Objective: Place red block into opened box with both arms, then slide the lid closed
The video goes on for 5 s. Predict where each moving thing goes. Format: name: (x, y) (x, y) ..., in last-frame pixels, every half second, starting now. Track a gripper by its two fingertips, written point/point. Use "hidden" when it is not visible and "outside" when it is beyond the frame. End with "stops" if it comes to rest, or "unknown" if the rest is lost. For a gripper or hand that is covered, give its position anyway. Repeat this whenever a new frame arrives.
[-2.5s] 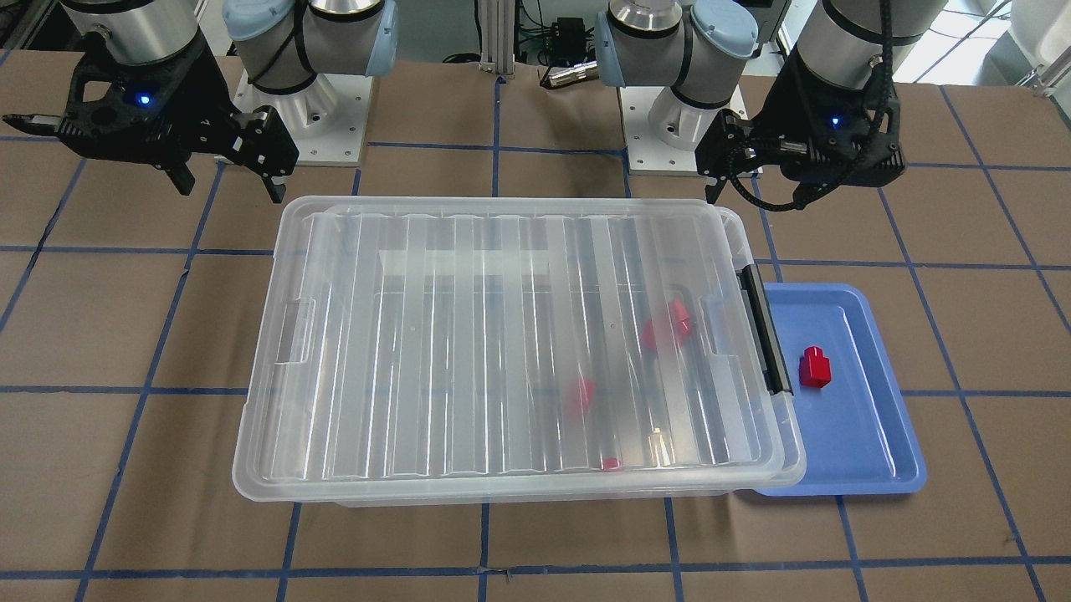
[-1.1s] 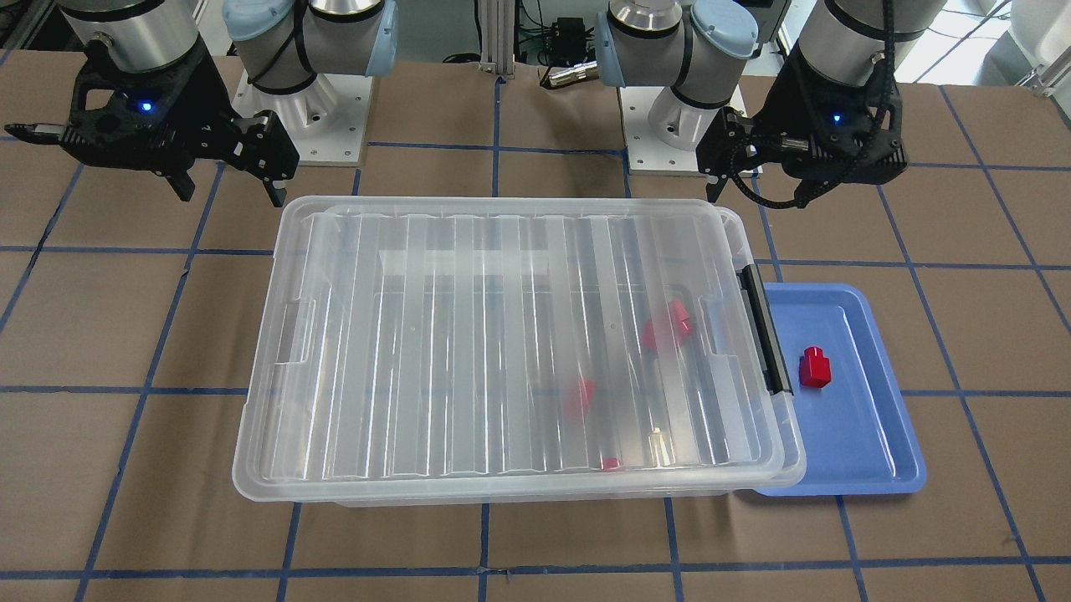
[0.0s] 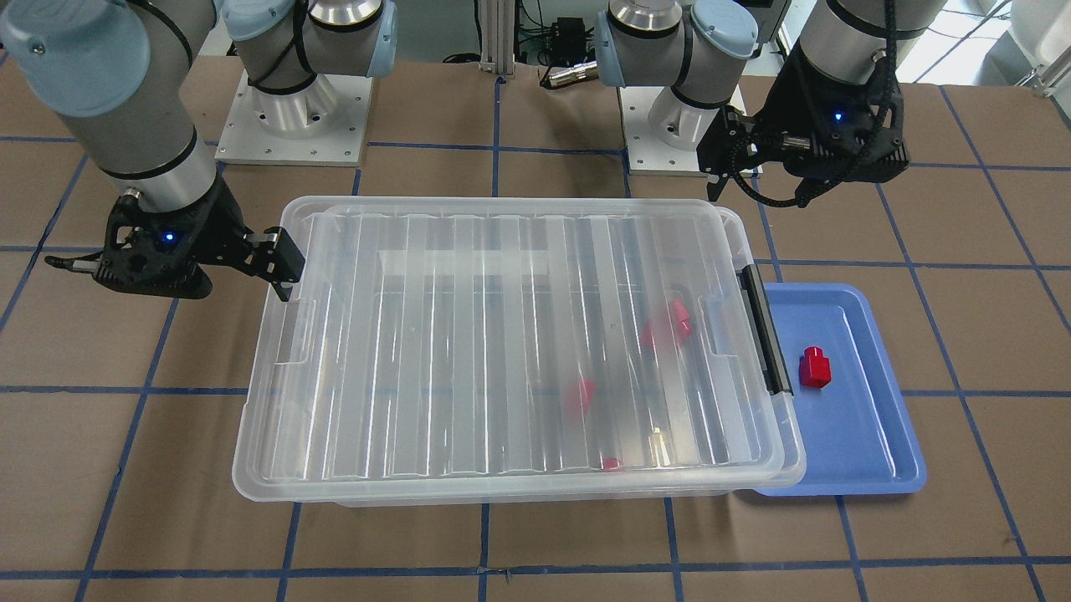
clear plastic lid: (510, 341) (510, 341) (510, 341) (499, 341) (453, 340) (409, 339) (383, 339) (361, 338) (346, 338) stops
red block: (815, 368) (815, 368) (815, 368) (815, 368) (815, 368) (815, 368) (815, 368) (815, 368) (821, 365) (841, 355) (860, 344)
robot's left gripper: (794, 202)/(713, 197) (794, 204)/(714, 199) (798, 215)/(719, 211) (826, 211)/(753, 213) (869, 231)/(805, 241) (885, 318)/(823, 319) (872, 350)/(814, 344) (845, 365)/(792, 360) (833, 374)/(793, 370) (836, 381)/(814, 379) (872, 359)/(848, 355)
robot's right gripper: (278, 304)/(202, 297) (279, 322)/(204, 315) (281, 329)/(208, 322) (275, 335)/(201, 328) (232, 336)/(156, 331) (174, 334)/(95, 332) (131, 330)/(49, 331) (113, 329)/(29, 331) (105, 330)/(19, 334) stops

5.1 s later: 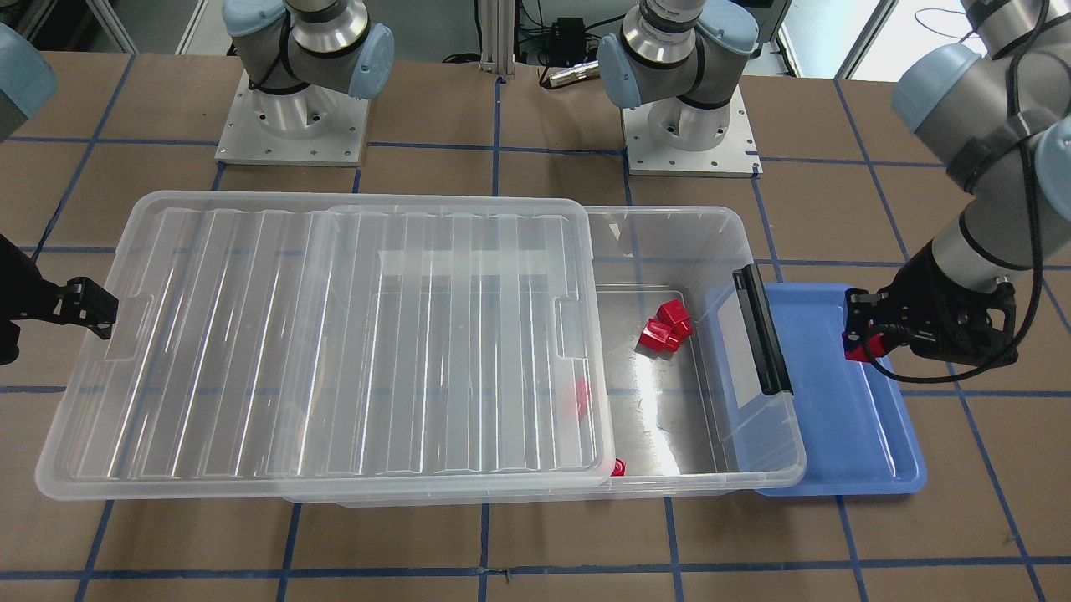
red block: (864, 343) (763, 325) (690, 343) (670, 353) (661, 359) (655, 365) (652, 371) stops
robot's left gripper: (871, 352)/(845, 348) (774, 328)/(746, 325) (701, 344)/(676, 342) (675, 373)/(652, 372) (664, 368)/(642, 367) (669, 368)/(639, 367) (698, 366)/(637, 363) (737, 327)/(665, 325) (775, 266)/(693, 262) (767, 254)/(687, 249) (755, 262)/(678, 257)
robot's right gripper: (103, 330)/(17, 334) (86, 327)/outside (64, 303)/outside (69, 291)/outside (75, 294)/outside (75, 295)/outside (76, 295)/outside (76, 294)/outside (68, 304)/outside (61, 308)/outside (83, 311)/(5, 312)

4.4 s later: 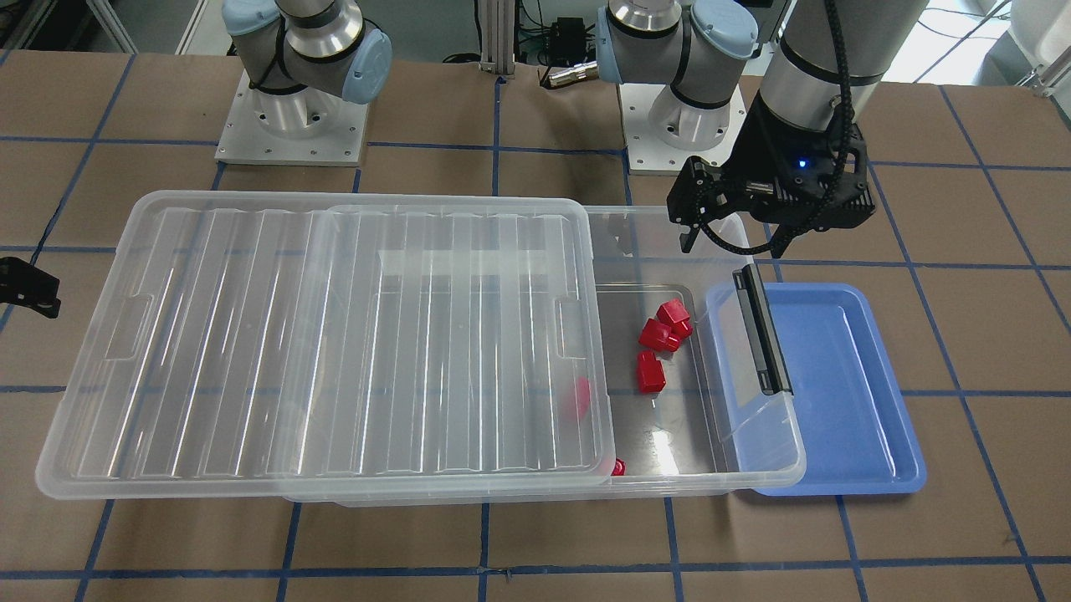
clear plastic lid: (345, 338) (345, 338) (347, 338) (387, 339) (435, 340) (475, 341) (498, 341) (507, 341) stops
robot's right gripper: (54, 309)/outside (80, 311)/(2, 312) (101, 312)/(23, 314) (140, 318)/(62, 321) (192, 325)/(116, 325) (222, 324)/(146, 324) (245, 324)/(170, 323) (255, 324)/(180, 322) (245, 327)/(167, 325) (212, 307)/(125, 303) (239, 241)/(153, 237)

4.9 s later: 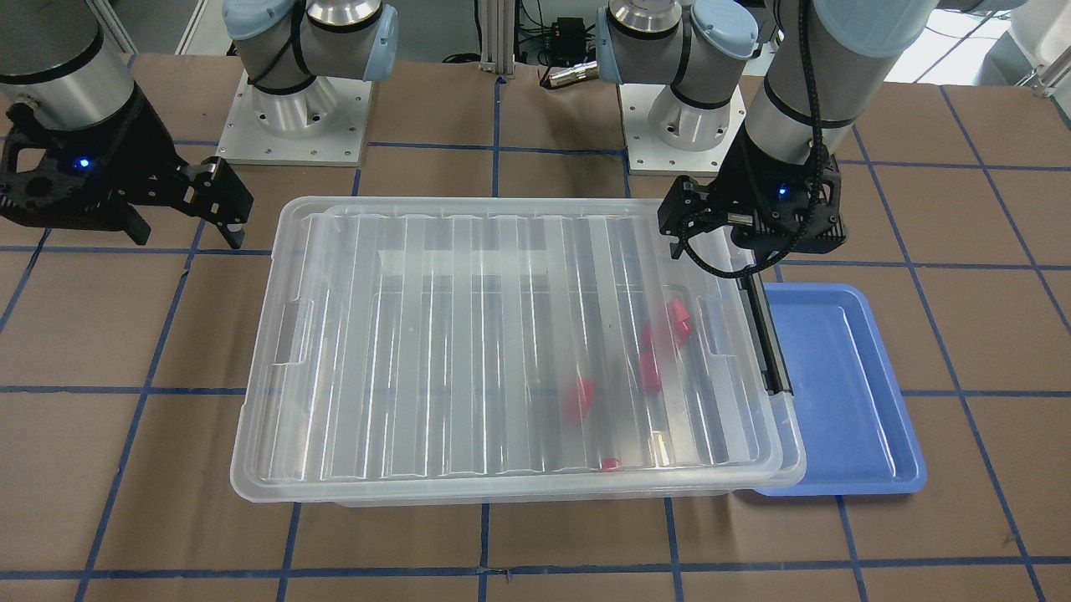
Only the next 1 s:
robot's right gripper: (233, 246)/(146, 241) (282, 216)/(199, 213) (290, 209)/(207, 205)

